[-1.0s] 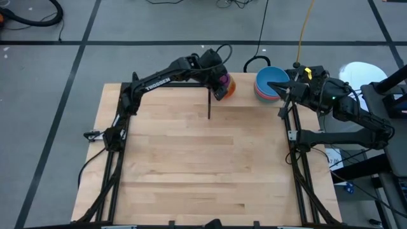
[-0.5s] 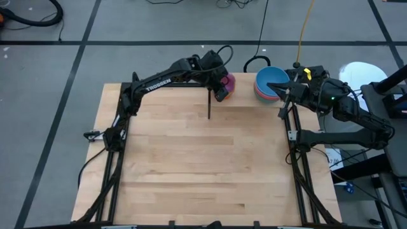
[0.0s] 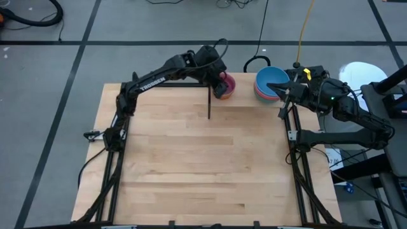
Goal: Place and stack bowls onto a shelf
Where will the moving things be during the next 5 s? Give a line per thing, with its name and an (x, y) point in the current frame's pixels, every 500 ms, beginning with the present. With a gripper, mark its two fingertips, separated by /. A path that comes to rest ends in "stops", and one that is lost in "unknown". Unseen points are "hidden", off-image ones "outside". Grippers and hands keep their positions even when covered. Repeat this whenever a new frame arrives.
robot's left gripper: (226, 85)/(228, 87) (214, 74)/(215, 77) (178, 76)/(179, 79) (156, 82)/(156, 82) (125, 79)/(125, 80) (76, 84)/(76, 85) (29, 97)/(29, 98) (4, 109)/(4, 110) outside (50, 117)/(50, 118) (91, 116)/(91, 117)
robot's right gripper: (267, 84)/(267, 84) (278, 85)/(278, 85) (300, 88)/(300, 88) (316, 96)/(316, 96) (324, 101)/(324, 101) (322, 103)/(322, 103) (322, 103)/(322, 103) (322, 103)/(322, 103) (308, 101)/(308, 101) (296, 103)/(296, 103) (292, 106)/(292, 106)

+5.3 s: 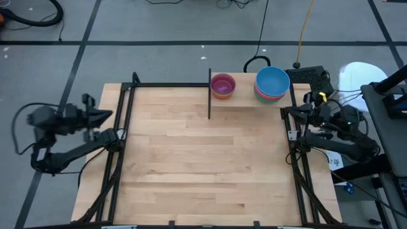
robot's left gripper: (114, 111)/(114, 112) (138, 110)/(138, 111) (153, 120)/(153, 121) (154, 138)/(153, 138) (154, 145)/(154, 145) stops
robot's right gripper: (287, 108)/(287, 108) (273, 111)/(273, 111) (262, 116)/(262, 116) (259, 121)/(259, 121) stops

